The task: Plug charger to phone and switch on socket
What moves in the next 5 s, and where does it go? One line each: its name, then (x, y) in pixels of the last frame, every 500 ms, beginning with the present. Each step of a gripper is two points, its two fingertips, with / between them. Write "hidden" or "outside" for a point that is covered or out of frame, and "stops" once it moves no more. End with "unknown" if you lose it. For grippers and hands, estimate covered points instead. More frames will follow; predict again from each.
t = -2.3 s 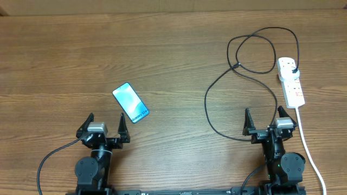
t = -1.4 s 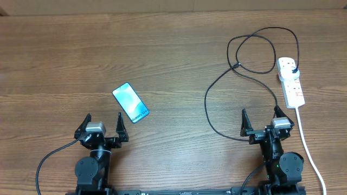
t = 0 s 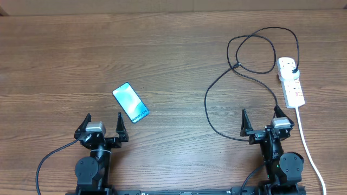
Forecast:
robot's left gripper: (90, 115)/(119, 113) (90, 115)/(119, 113) (90, 115)/(119, 113) (90, 115)/(119, 113) (90, 115)/(119, 113) (90, 114)/(119, 112) (83, 105)/(117, 109) (84, 76)/(119, 79) (108, 84)/(136, 81) (112, 98)/(137, 84) (121, 103)/(144, 89)

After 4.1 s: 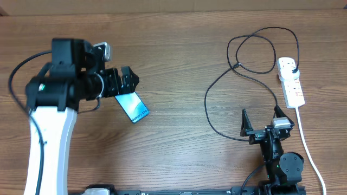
blue-screen smartphone: (131, 103) (131, 103) (131, 103) (131, 103) (131, 103) (131, 103) (131, 103) (131, 103) (132, 103) (137, 104) (143, 104)
robot's left gripper: (111, 85)/(137, 79) (116, 99)/(140, 86) (121, 103)/(144, 89) (122, 100)/(144, 84) (123, 100)/(144, 85) (120, 103)/(142, 89) (122, 108)/(143, 95) (123, 108)/(143, 95) (123, 110)/(143, 97) (125, 108)/(141, 98) (135, 107)/(150, 97)

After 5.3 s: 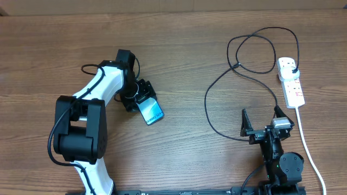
blue-screen smartphone: (146, 105) (147, 107) (149, 110) (150, 112) (151, 115) (156, 117) (158, 119) (152, 116) (142, 108) (138, 105) (138, 105)
robot's left gripper: (141, 109)/(156, 99) (144, 113)/(159, 103) (144, 114)/(159, 104) (145, 117)/(160, 107) (146, 120)/(161, 110) (151, 121)/(165, 111) (153, 123)/(167, 113) (144, 119)/(160, 111) (131, 108)/(149, 102) (127, 106)/(150, 99) (127, 106)/(149, 101)

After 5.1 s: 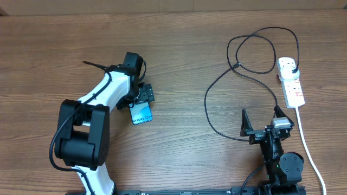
blue-screen smartphone: (138, 105) (139, 105) (139, 105) (140, 105) (140, 105) (141, 112) (145, 120) (147, 117) (153, 110) (165, 108) (177, 105)
robot's left gripper: (128, 106)/(150, 101) (130, 110)/(152, 103) (131, 112)/(152, 105) (131, 113)/(152, 106) (132, 112)/(149, 106) (134, 118)/(151, 112) (139, 125)/(157, 119) (141, 123)/(158, 117) (146, 116)/(164, 111) (156, 120)/(172, 114) (174, 116)/(186, 105)

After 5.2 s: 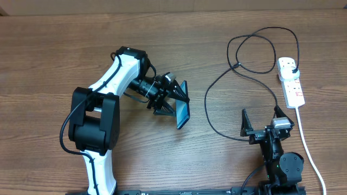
blue-screen smartphone: (182, 105) (181, 98) (173, 94) (174, 94) (174, 93) (174, 93) (175, 89) stops
robot's left gripper: (179, 113)/(189, 100) (179, 104)/(186, 90) (171, 103)/(176, 88) (171, 103)/(176, 88) (171, 103)/(176, 88) (172, 102)/(176, 87) (174, 97)/(177, 80) stops
robot's right gripper: (245, 110)/(275, 106) (245, 110)/(275, 106) (245, 110)/(275, 106) (245, 110)/(275, 106) (245, 110)/(275, 106) (245, 110)/(275, 106) (243, 109)/(257, 110) (242, 113)/(237, 113) (228, 119)/(230, 118) (210, 103)/(225, 101) (169, 117)/(196, 107)

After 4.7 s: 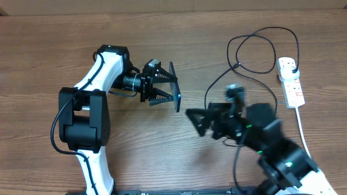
blue-screen smartphone: (175, 87) (175, 87) (175, 87) (175, 87) (175, 87) (172, 85) (171, 86) (174, 88) (188, 87) (209, 87) (183, 97)
robot's left gripper: (174, 96)/(177, 79) (174, 96)/(177, 79) (174, 96)/(177, 79) (174, 96)/(176, 79) (174, 96)/(176, 79) (173, 95)/(175, 79) (172, 96)/(174, 79) (167, 97)/(170, 75) (149, 84)/(155, 68) (111, 115)/(134, 119) (96, 170)/(119, 154)
robot's right gripper: (190, 111)/(210, 105) (162, 114)/(190, 104) (161, 105)/(184, 96) (166, 99)/(179, 94) (171, 97)/(177, 94) (177, 94)/(178, 94) (177, 95)/(177, 95) (175, 96)/(175, 96) (196, 92)/(196, 92) (213, 93)/(213, 93) (192, 102)/(192, 102)

